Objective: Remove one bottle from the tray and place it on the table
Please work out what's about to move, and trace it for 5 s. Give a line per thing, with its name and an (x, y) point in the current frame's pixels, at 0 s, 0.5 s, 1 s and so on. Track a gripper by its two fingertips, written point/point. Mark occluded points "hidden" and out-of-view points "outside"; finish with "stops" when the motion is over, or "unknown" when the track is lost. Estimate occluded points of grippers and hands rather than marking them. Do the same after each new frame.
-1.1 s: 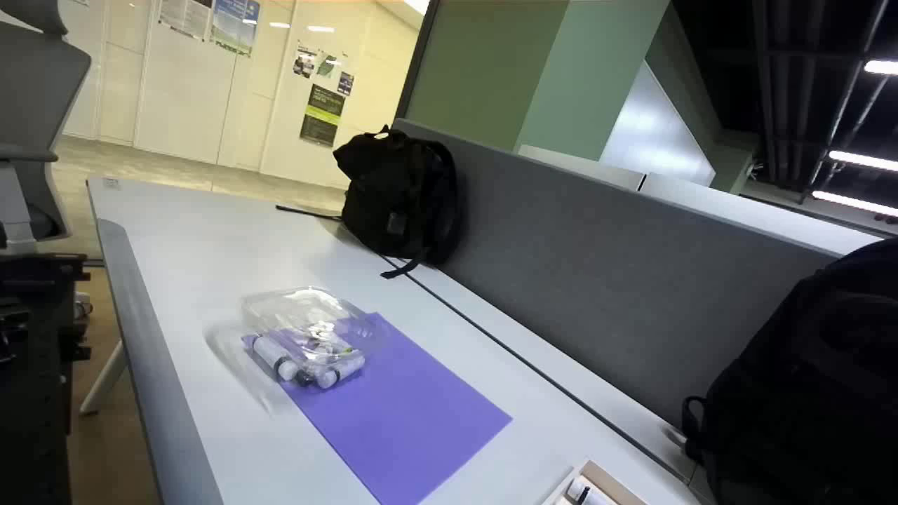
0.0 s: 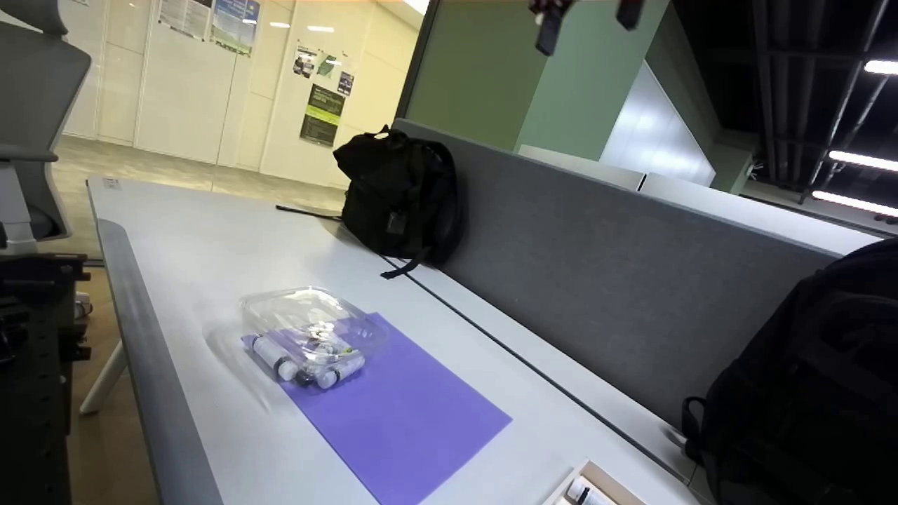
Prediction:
gripper: (631, 33)/(554, 56) (716, 131)/(631, 133) (709, 125)/(627, 128) (711, 327)/(659, 290) (644, 491)/(633, 432) (642, 497)/(634, 439) (627, 501)/(625, 444) outside/(620, 463) outside/(615, 490) outside outside

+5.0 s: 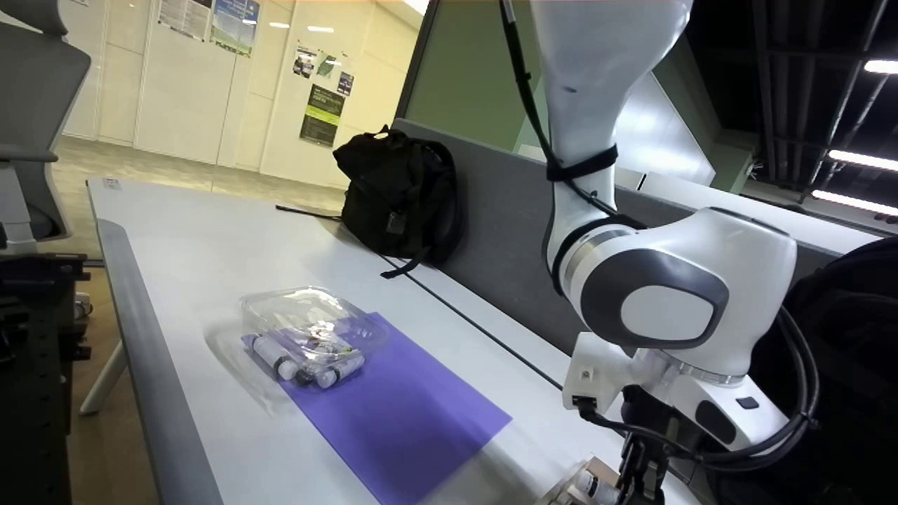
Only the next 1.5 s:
small white bottle with black band: (608, 492) (562, 443) (469, 424) (427, 424)
gripper: outside (596, 458)/(590, 440) (470, 443)/(462, 427) (444, 429)/(426, 411)

